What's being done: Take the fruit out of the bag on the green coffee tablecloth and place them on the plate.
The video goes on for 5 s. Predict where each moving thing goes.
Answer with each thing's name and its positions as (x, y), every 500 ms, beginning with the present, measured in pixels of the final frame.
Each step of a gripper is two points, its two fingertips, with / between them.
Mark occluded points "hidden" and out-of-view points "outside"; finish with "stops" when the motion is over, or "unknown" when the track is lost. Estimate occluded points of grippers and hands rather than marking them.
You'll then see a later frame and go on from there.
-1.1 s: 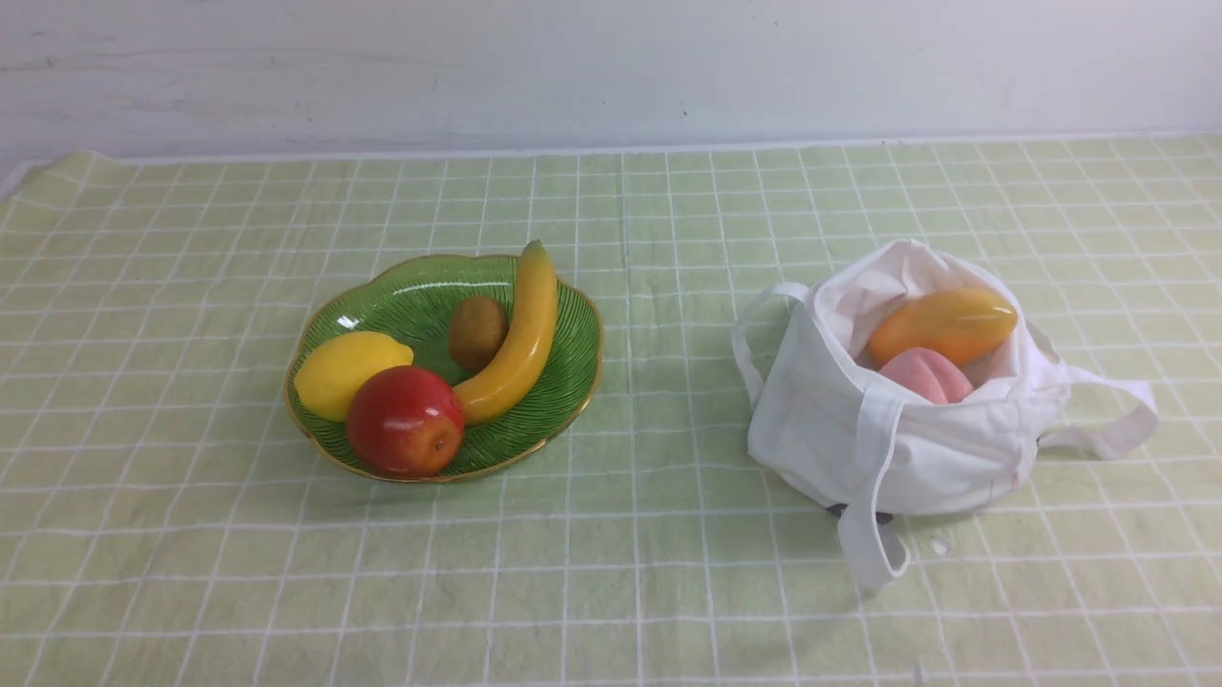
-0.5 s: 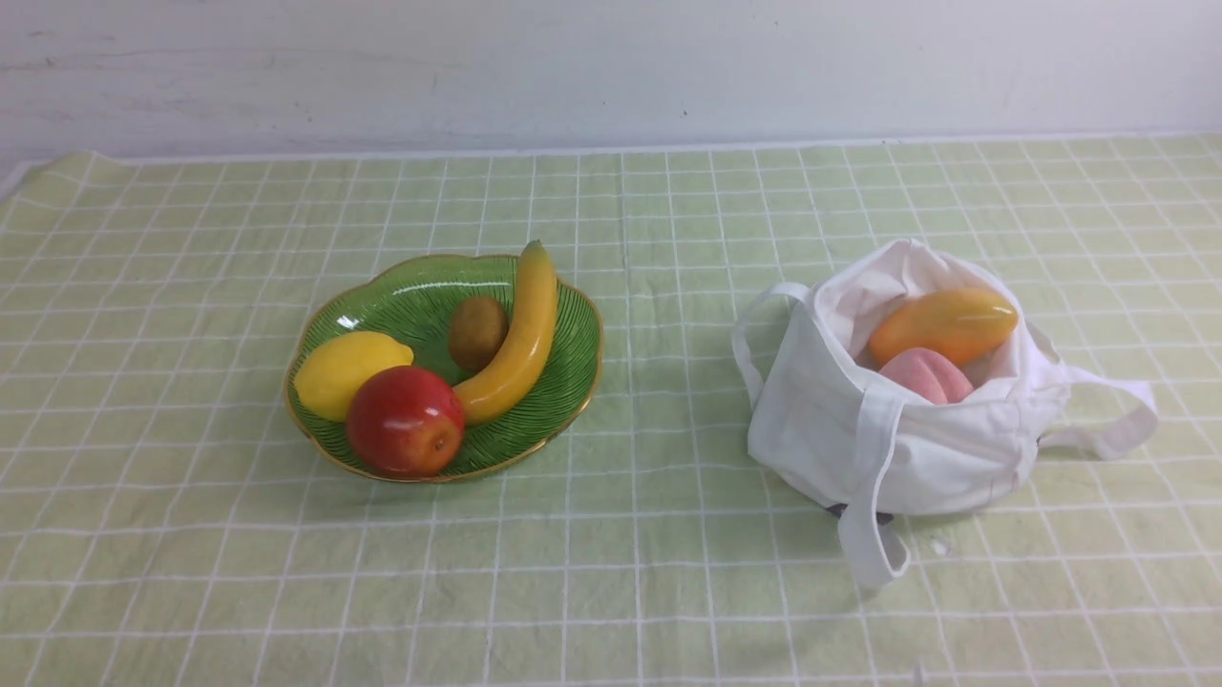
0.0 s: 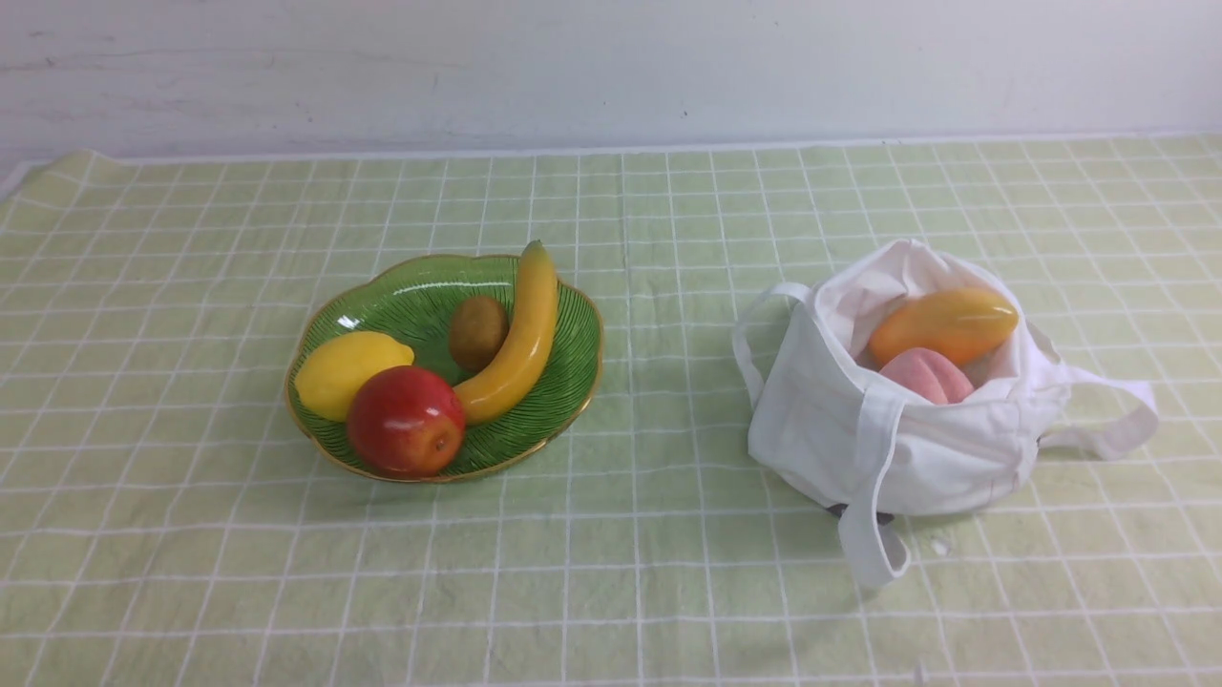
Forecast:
pink peach: (926, 391) (926, 391) (926, 391) (926, 391) (928, 389) (932, 387) (936, 385) (937, 360) (877, 308) (689, 306) (525, 312)
orange-yellow mango: (943, 328) (943, 328) (943, 328) (943, 328) (943, 328) (943, 333) (941, 340) (940, 345) (936, 358) (933, 368) (930, 376)
robot's right gripper: outside outside outside (1089, 302)/(1090, 302) (907, 352)/(937, 347) (880, 379)/(960, 364) (882, 384)/(960, 372) (880, 366)/(955, 355) (917, 247)/(1001, 237) (671, 153)/(739, 152) (490, 286)/(555, 263)

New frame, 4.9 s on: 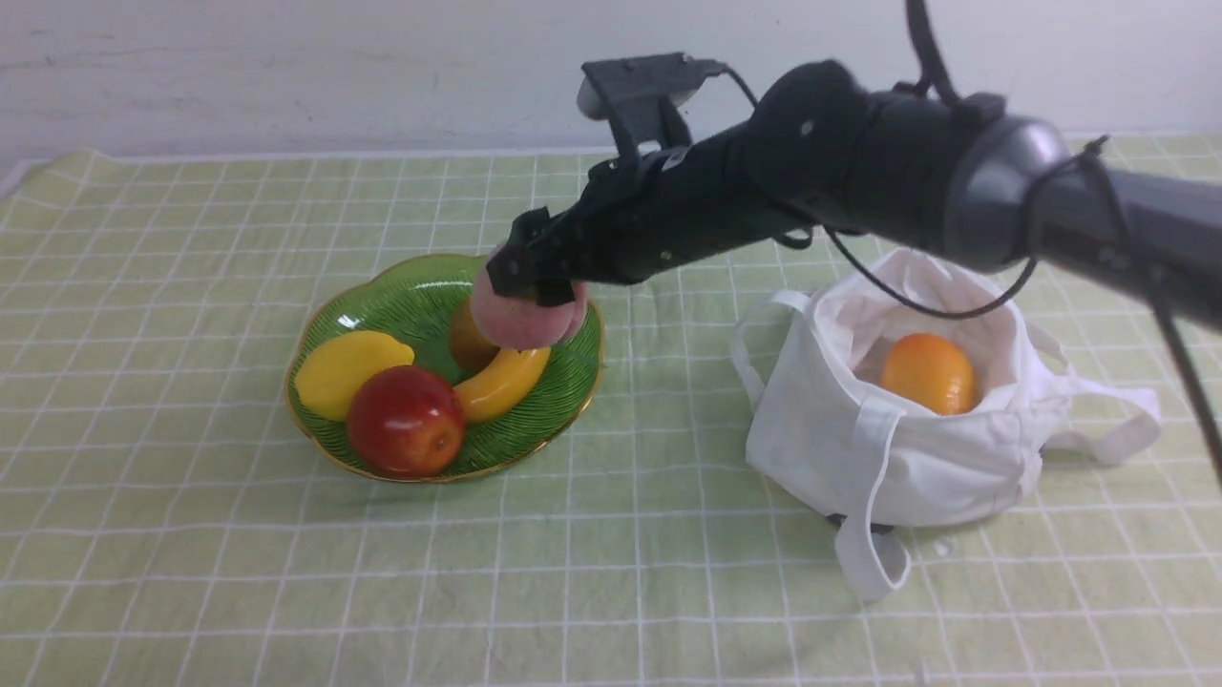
pink peach: (527, 303) (512, 370) (507, 387) (504, 401) stops
robot's right gripper: (499, 275)/(564, 253) (479, 351)/(545, 324) (482, 340)/(557, 305) outside outside outside outside outside outside outside outside

